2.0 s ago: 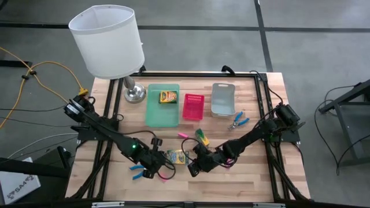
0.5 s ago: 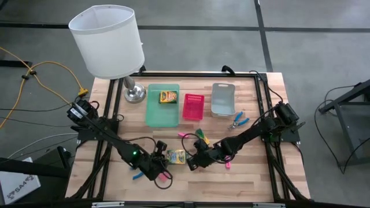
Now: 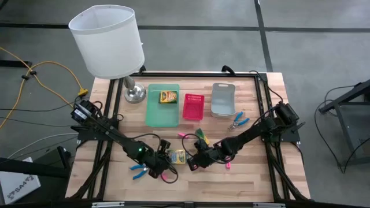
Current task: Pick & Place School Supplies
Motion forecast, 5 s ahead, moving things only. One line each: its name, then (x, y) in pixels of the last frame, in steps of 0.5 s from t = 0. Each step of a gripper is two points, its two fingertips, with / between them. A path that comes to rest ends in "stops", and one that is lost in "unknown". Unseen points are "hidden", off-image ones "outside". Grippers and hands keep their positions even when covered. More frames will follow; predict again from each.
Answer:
robot's left gripper: (169, 159)/(169, 159) (166, 159)/(166, 159) (165, 159)/(165, 159) (165, 159)/(165, 159) (164, 159)/(164, 159) (164, 159)/(164, 159) (164, 159)/(164, 159) (164, 159)/(164, 159) (163, 159)/(163, 159) stops
robot's right gripper: (191, 162)/(191, 162) (191, 162)/(191, 162) (191, 162)/(191, 162) (188, 162)/(188, 162) (184, 168)/(184, 168) (181, 166)/(181, 166) (180, 166)/(181, 161) (181, 166)/(183, 159) (180, 165)/(183, 158) (181, 167)/(184, 163) (180, 164)/(184, 161)

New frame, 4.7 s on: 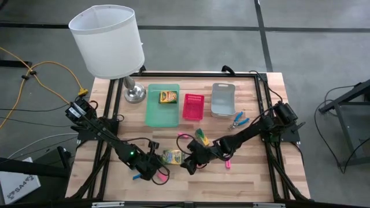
robot's right gripper: (180, 166)/(184, 162) (181, 164)/(184, 161) (183, 161)/(183, 160) (185, 159)/(185, 159) (176, 165)/(176, 165) (178, 162)/(178, 162) (178, 163)/(178, 163) (183, 160)/(183, 160) stops

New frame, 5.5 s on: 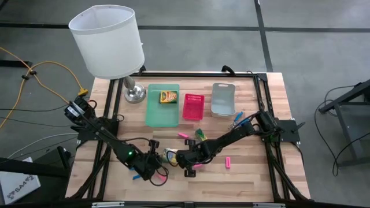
yellow crayon box in clear plastic wrap: (170, 156) (169, 156) (169, 156) (169, 155) (169, 155) (169, 155) (168, 155) (164, 155) (163, 154) (161, 154) (160, 153)
robot's left gripper: (162, 158)/(162, 158) (160, 159)/(160, 159) (160, 159)/(160, 159) (159, 156)/(159, 156) (162, 156)/(162, 156) (163, 157)/(163, 157) (162, 157)/(162, 157) (161, 158)/(161, 158) (160, 155)/(160, 155) (153, 151)/(153, 151) (149, 154)/(149, 154)
robot's right gripper: (182, 160)/(182, 160) (182, 160)/(182, 160) (180, 160)/(180, 160) (181, 160)/(181, 160) (181, 160)/(181, 160) (180, 161)/(180, 161) (179, 160)/(179, 160) (172, 158)/(172, 158) (166, 155)/(166, 155) (168, 155)/(168, 155) (173, 157)/(173, 157)

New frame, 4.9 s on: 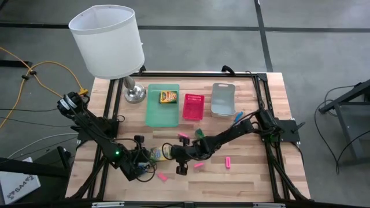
yellow crayon box in clear plastic wrap: (160, 153) (160, 153) (160, 153) (160, 153) (159, 153) (158, 153) (158, 154) (157, 155) (155, 157) (154, 152) (154, 146)
robot's right gripper: (173, 158)/(173, 158) (174, 154)/(174, 154) (173, 157)/(173, 157) (171, 155)/(171, 155) (170, 155)/(170, 155) (169, 156)/(169, 156) (166, 157)/(166, 157) (165, 158)/(165, 158) (159, 157)/(159, 157) (159, 154)/(159, 154) (159, 150)/(159, 150)

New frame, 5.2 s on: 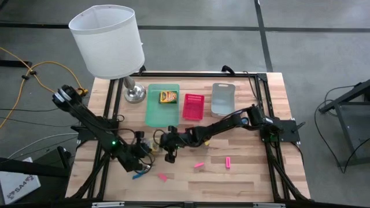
robot's left gripper: (152, 150)/(152, 150) (148, 148)/(148, 148) (147, 148)/(147, 148) (146, 149)/(146, 149) (146, 150)/(146, 150) (137, 148)/(137, 148) (137, 149)/(137, 149) (140, 150)/(140, 151) (141, 151)/(141, 151) stops

